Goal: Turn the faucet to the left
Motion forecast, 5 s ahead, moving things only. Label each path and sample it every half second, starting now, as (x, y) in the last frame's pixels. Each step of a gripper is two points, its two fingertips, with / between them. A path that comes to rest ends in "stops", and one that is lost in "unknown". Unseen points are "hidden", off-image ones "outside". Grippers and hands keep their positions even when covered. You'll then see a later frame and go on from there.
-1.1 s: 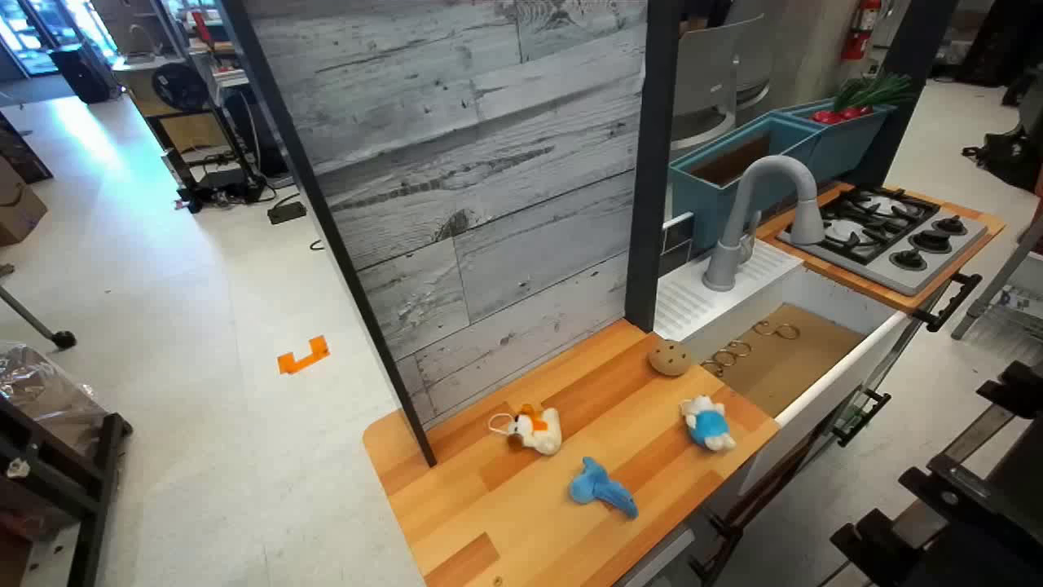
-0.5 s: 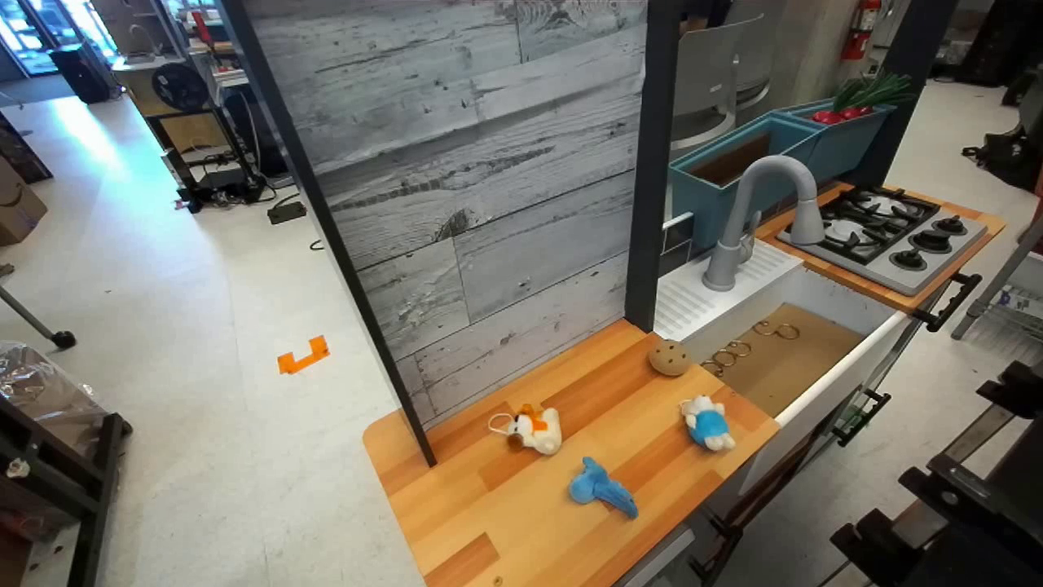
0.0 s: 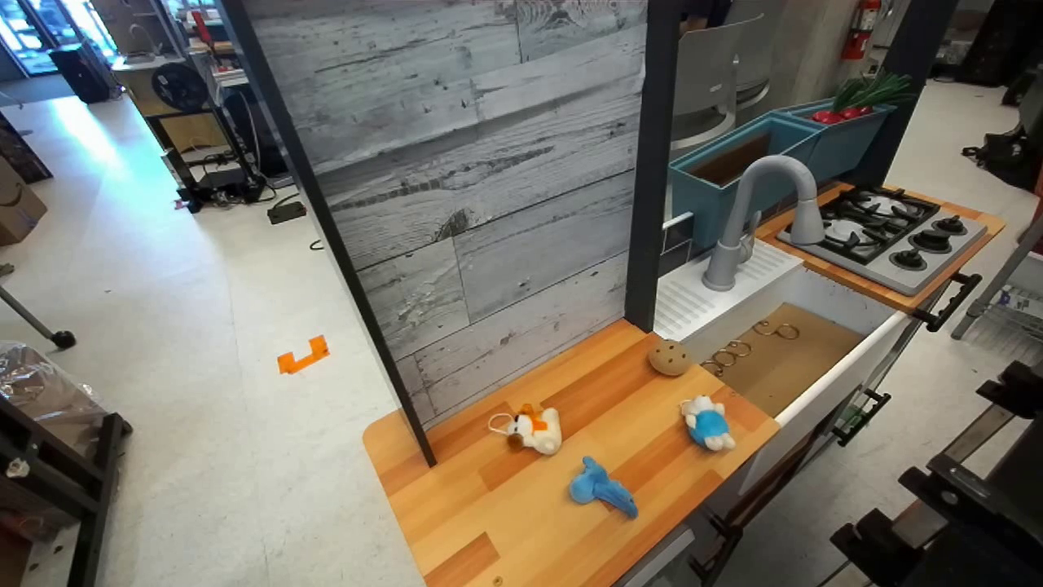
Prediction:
gray toy faucet: (763, 222) (763, 222) (763, 222) (763, 222) (763, 222) (763, 222) (762, 222) (760, 222) (758, 223) (740, 225) (717, 226)
black robot gripper: outside outside outside outside (854, 163)/(904, 152) (807, 217)/(854, 199) (776, 251)/(822, 225) (765, 264)/(809, 237) (760, 271)/(804, 242) (711, 297)/(757, 260) (666, 330)/(709, 289)

